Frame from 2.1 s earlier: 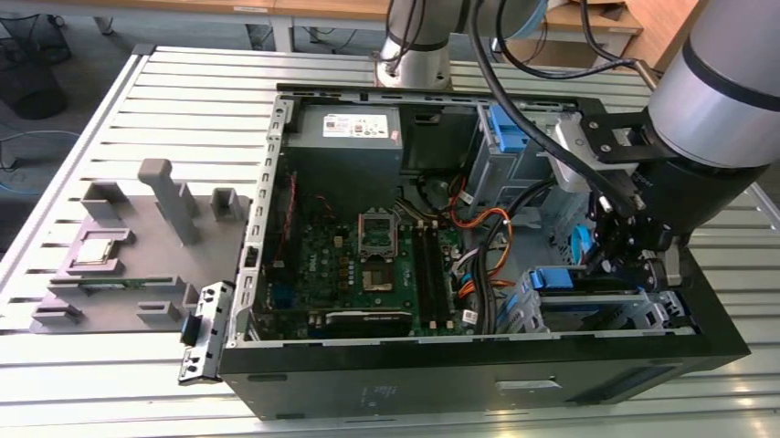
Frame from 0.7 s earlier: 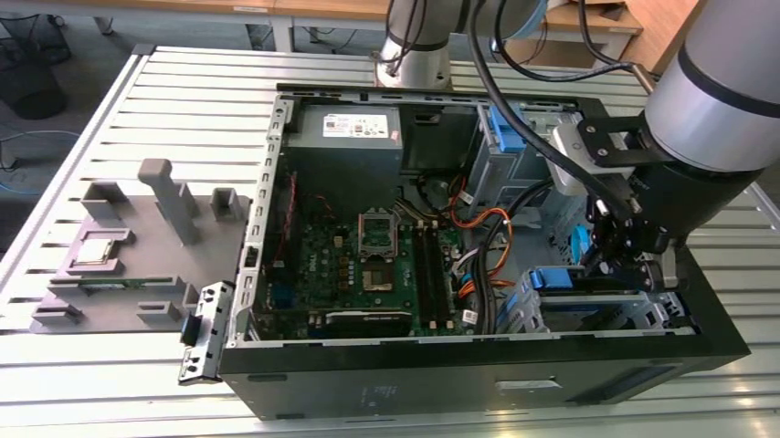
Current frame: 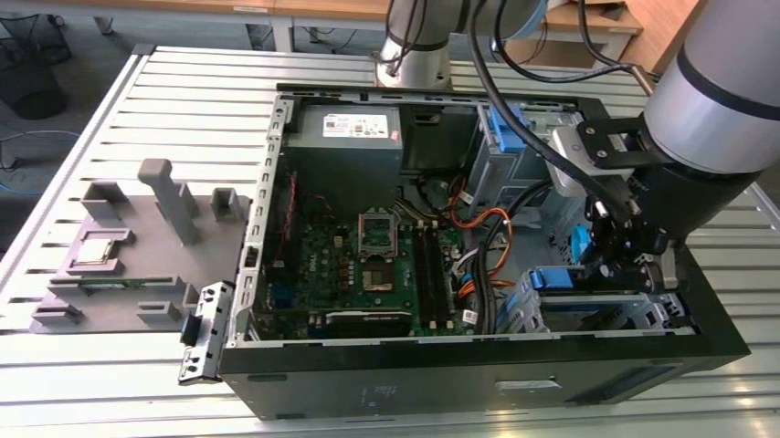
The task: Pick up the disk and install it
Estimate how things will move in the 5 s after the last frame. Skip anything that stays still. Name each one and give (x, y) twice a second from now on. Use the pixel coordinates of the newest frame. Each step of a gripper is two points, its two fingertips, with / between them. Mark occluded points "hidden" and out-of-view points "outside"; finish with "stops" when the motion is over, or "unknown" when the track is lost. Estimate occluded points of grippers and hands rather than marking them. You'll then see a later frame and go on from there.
gripper: (598, 262)/(603, 274) (598, 262)/(603, 275) (601, 257)/(607, 270) (607, 251)/(613, 264) (612, 245)/(618, 258) (613, 243)/(619, 257) (611, 243)/(617, 257) (597, 245)/(602, 258) (583, 246)/(588, 259) stops

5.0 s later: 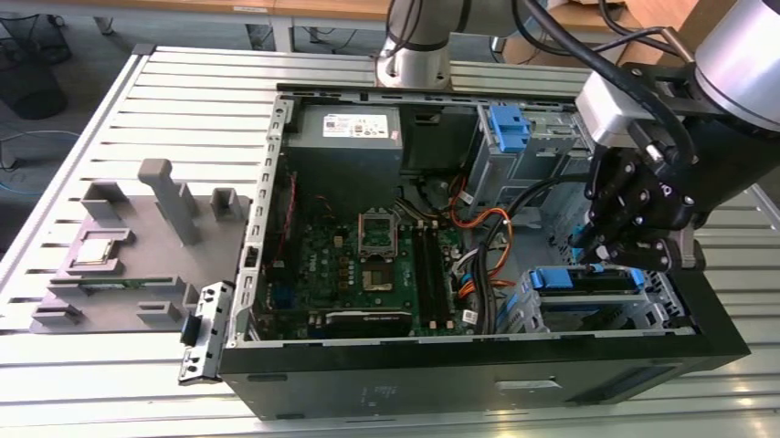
orange and black power cable: hidden hidden (591, 250) (596, 245) (600, 242) (604, 239) (608, 236) stops
gripper: (587, 246)/(592, 259) (593, 245)/(598, 259) (598, 245)/(603, 259) (604, 245)/(609, 258) (610, 245)/(616, 258) (617, 245)/(623, 258) (620, 245)/(626, 258) (621, 243)/(627, 256) stops

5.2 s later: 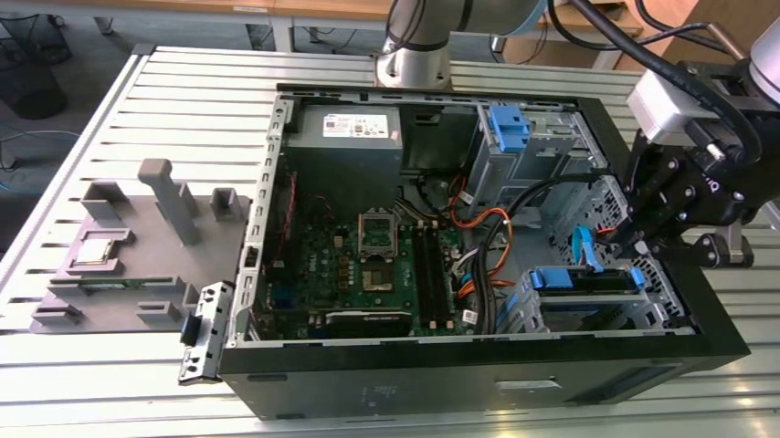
gripper: (624, 239)/(630, 252) (626, 238)/(632, 251) (628, 237)/(634, 250) (632, 236)/(638, 249) (635, 235)/(642, 248) (638, 234)/(645, 247) (639, 231)/(645, 244) (639, 228)/(645, 241) (639, 225)/(645, 238) (637, 221)/(643, 234) (636, 218)/(642, 230)

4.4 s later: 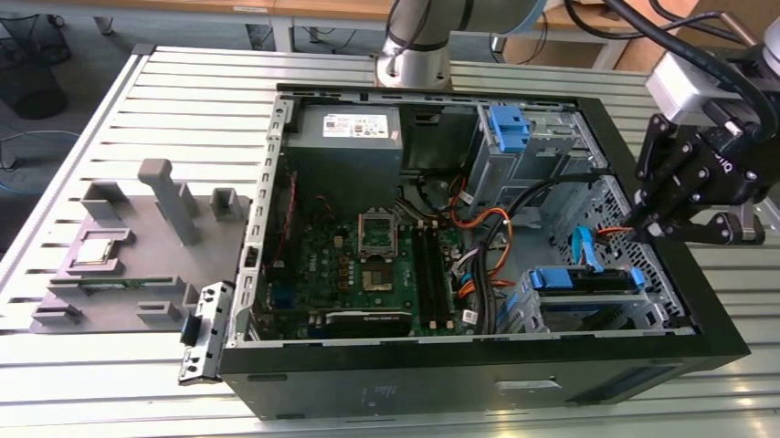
gripper: (638, 222)/(644, 234) (636, 218)/(642, 231) (635, 215)/(641, 227) (636, 212)/(642, 224) (642, 212)/(648, 224) (645, 213)/(651, 224) (648, 214)/(654, 226) (650, 217)/(656, 228) (652, 219)/(658, 231) (656, 223)/(663, 235) (657, 223)/(663, 235)

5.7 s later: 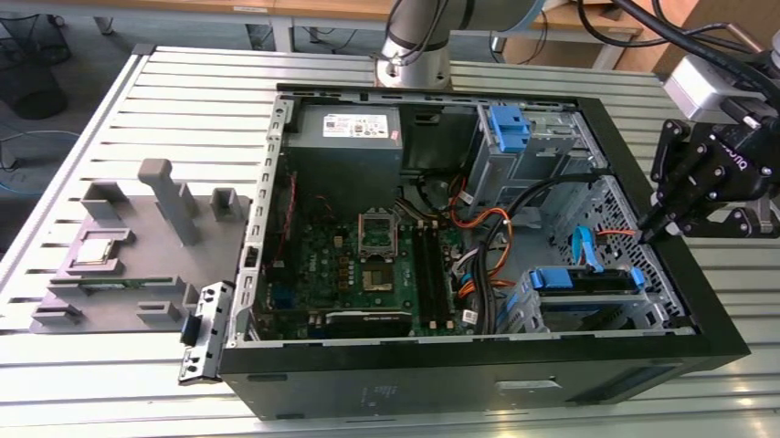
gripper: (656, 223)/(663, 235) (656, 223)/(663, 235) (657, 223)/(664, 235) (659, 220)/(666, 232) (659, 220)/(667, 232) (657, 220)/(664, 232) (645, 220)/(652, 232) (640, 220)/(647, 232) (642, 221)/(649, 232) (646, 221)/(653, 233) (651, 221)/(658, 233)

